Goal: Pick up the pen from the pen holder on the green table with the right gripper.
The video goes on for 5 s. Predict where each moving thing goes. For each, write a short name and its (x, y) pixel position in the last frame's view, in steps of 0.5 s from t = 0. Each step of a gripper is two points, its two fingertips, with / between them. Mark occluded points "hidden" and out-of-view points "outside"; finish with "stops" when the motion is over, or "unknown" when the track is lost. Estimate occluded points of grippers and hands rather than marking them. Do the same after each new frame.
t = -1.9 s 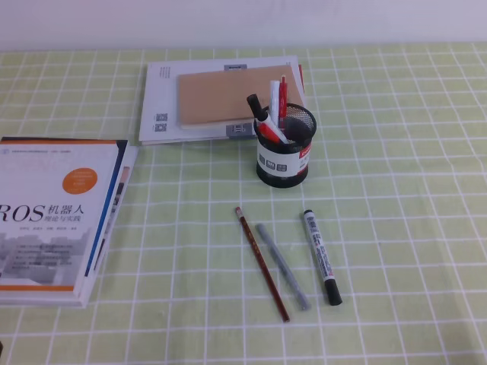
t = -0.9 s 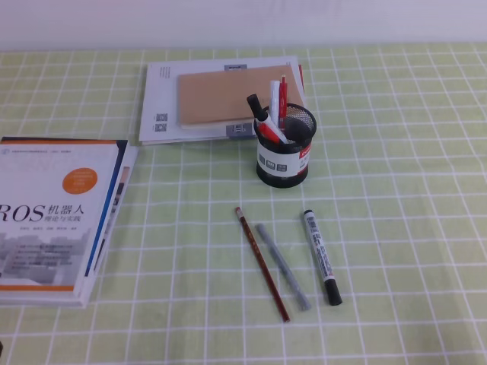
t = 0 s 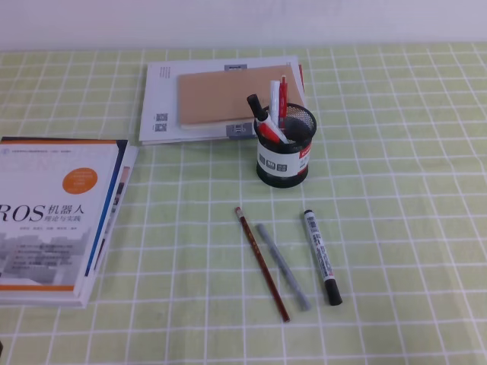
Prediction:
black robot gripper: outside outside outside outside (286, 182)/(317, 156) (275, 170)/(303, 145) (260, 154)/(287, 133) (252, 141)/(275, 122) (255, 135)/(272, 121) (256, 131)/(270, 119) (257, 123)/(268, 111)

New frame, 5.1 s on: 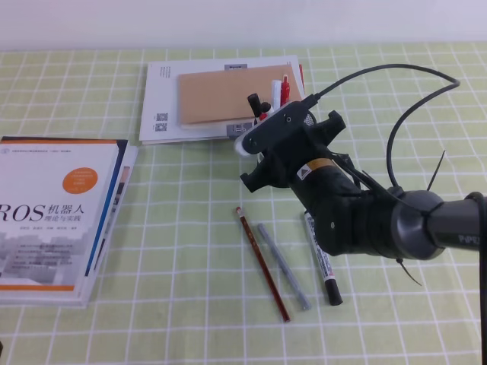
red and black pen: (278, 143) hidden (275, 122) (280, 122) (299, 178) (318, 266) (307, 265) (304, 262) stops
black robot gripper: (257, 122)/(267, 109) (256, 124)/(268, 113) (262, 92)/(273, 83) (275, 93)/(274, 79) (291, 142)/(290, 129) (298, 220)/(310, 217) (289, 226)/(302, 223) (286, 227)/(299, 224) (306, 228)/(318, 218) (368, 227)/(361, 202) outside

